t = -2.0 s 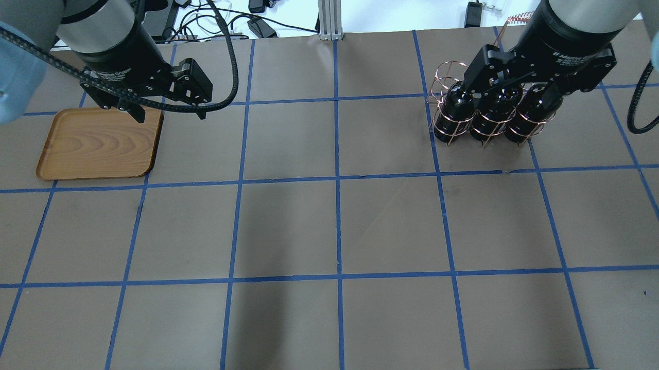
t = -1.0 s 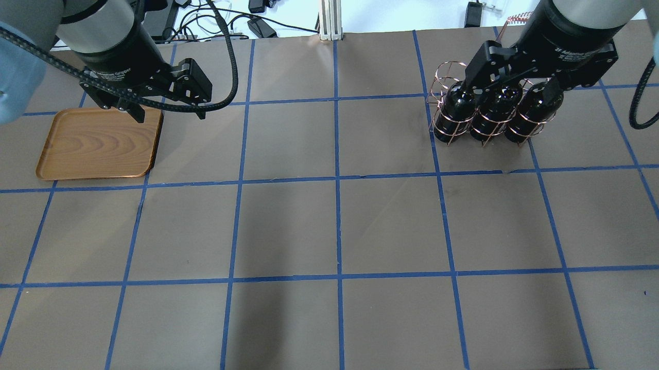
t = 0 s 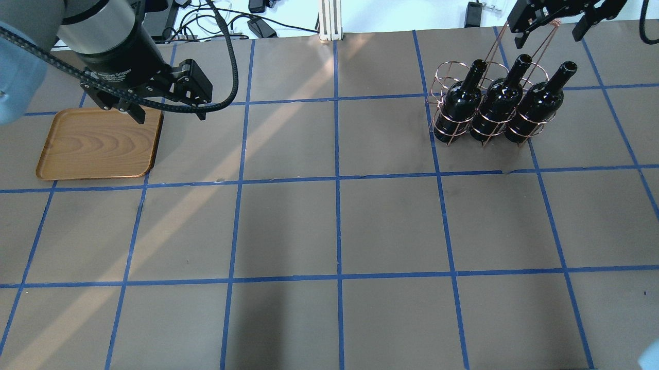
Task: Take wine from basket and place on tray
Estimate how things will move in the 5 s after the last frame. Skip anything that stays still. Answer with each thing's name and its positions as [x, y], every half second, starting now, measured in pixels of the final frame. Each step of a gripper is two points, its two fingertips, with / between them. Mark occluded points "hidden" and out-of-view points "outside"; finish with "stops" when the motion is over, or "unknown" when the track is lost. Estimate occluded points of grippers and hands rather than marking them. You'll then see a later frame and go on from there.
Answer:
dark wine bottle: [498, 102] [498, 102] [498, 102] [498, 102] [499, 102] [504, 93] [519, 77] [507, 97] [454, 130] [387, 152] [323, 174]
robot's left gripper: [145, 117]/[202, 113] [146, 117]/[202, 114] [147, 117]/[203, 113] [143, 117]/[199, 113] [143, 117]/[199, 114] [144, 117]/[200, 114] [145, 116]/[201, 113] [143, 115]/[199, 111] [141, 115]/[197, 111] [138, 113]/[194, 109] [126, 109]/[182, 105]
robot's right gripper: [521, 42]/[576, 35] [510, 62]/[557, 59] [504, 70]/[546, 68] [502, 71]/[540, 69] [509, 73]/[530, 72] [515, 65]/[531, 65] [538, 37]/[557, 36] [544, 61]/[564, 61] [450, 98]/[469, 99] [355, 126]/[371, 130] [316, 150]/[332, 155]

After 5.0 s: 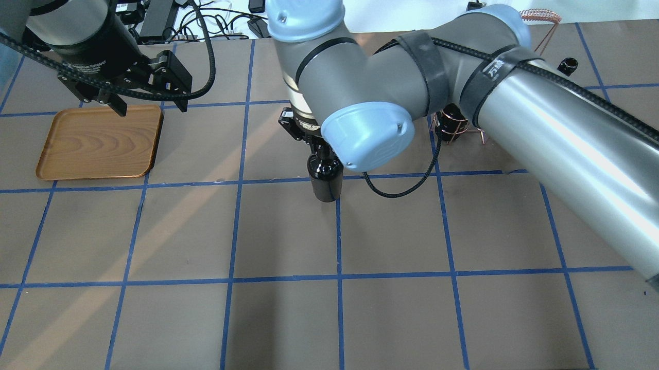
dark wine bottle: [324, 172] [306, 197] [305, 207] stops
robot's left gripper: [128, 110]/[184, 105] [102, 104]/[158, 102] [82, 104]/[137, 102] [80, 110]/[136, 107] [81, 111]/[137, 109] [82, 116]/[138, 113] [85, 117]/[140, 114] [89, 118]/[144, 115] [135, 120]/[190, 119] [218, 139]/[272, 142] [272, 164]/[321, 168]
robot's right gripper: [319, 148]/[334, 152] [294, 175]/[310, 180] [294, 187]/[309, 192] [297, 190]/[312, 194] [296, 189]/[312, 193] [297, 188]/[313, 192] [288, 174]/[329, 182] [316, 143]/[369, 148] [435, 104]/[494, 102] [486, 103]/[549, 100] [483, 105]/[545, 99]

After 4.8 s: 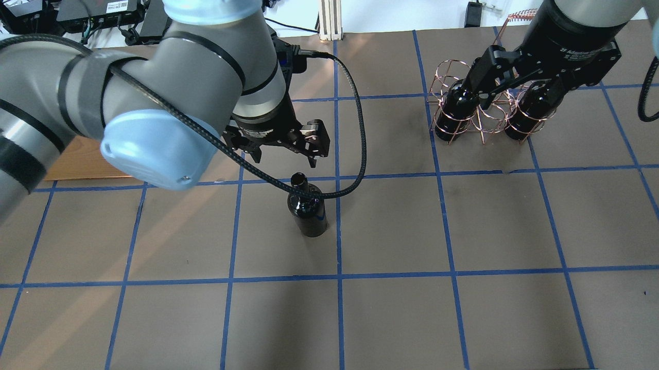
dark wine bottle: [307, 208] [307, 208] [307, 208] [310, 208] [289, 186] [254, 158] [170, 117] [100, 108] [69, 110] [70, 113] [75, 116]
robot's left gripper: [258, 156]/[308, 159] [279, 177]/[324, 180] [281, 181]/[320, 184] [293, 184]/[312, 185] [289, 177]/[305, 178] [241, 133]/[258, 133] [138, 88]/[154, 89] [51, 75]/[66, 78] [21, 81]/[35, 84] [27, 83]/[40, 85] [28, 88]/[43, 90]
robot's right gripper: [485, 104]/[548, 100] [482, 106]/[545, 99] [481, 102]/[544, 95] [480, 97]/[542, 90] stops

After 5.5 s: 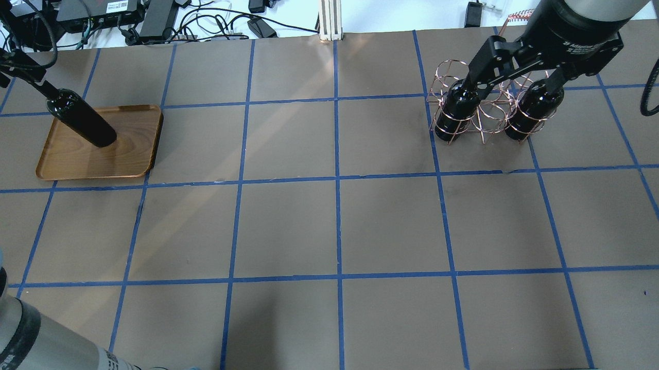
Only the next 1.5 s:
robot's left gripper: [5, 82]/[44, 87] [26, 84]/[71, 80] [92, 81]/[144, 76] [138, 94]/[194, 91]

